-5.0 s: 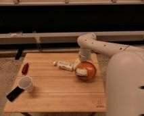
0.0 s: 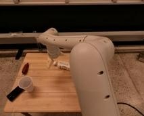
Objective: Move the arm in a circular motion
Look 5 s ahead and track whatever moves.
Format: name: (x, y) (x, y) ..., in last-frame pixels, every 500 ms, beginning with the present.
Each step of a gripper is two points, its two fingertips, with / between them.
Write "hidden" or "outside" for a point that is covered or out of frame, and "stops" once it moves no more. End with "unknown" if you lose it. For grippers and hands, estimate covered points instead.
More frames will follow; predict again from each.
robot's right gripper: (49, 68)/(63, 57) (48, 70)/(61, 58) (47, 70)/(60, 58) (44, 72)/(58, 59) (42, 75)/(56, 62) (40, 78)/(55, 63) (38, 81)/(53, 66) (38, 83)/(53, 67) (37, 87)/(51, 69) (36, 89)/(51, 71) (36, 89)/(51, 71)

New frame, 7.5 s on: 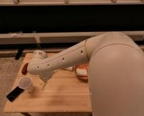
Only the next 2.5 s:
robot's right gripper: (43, 88)/(56, 71) (43, 88)/(56, 71) (44, 88)/(57, 71) (53, 90)/(68, 74) (64, 88)/(81, 74) (75, 83)/(93, 72)

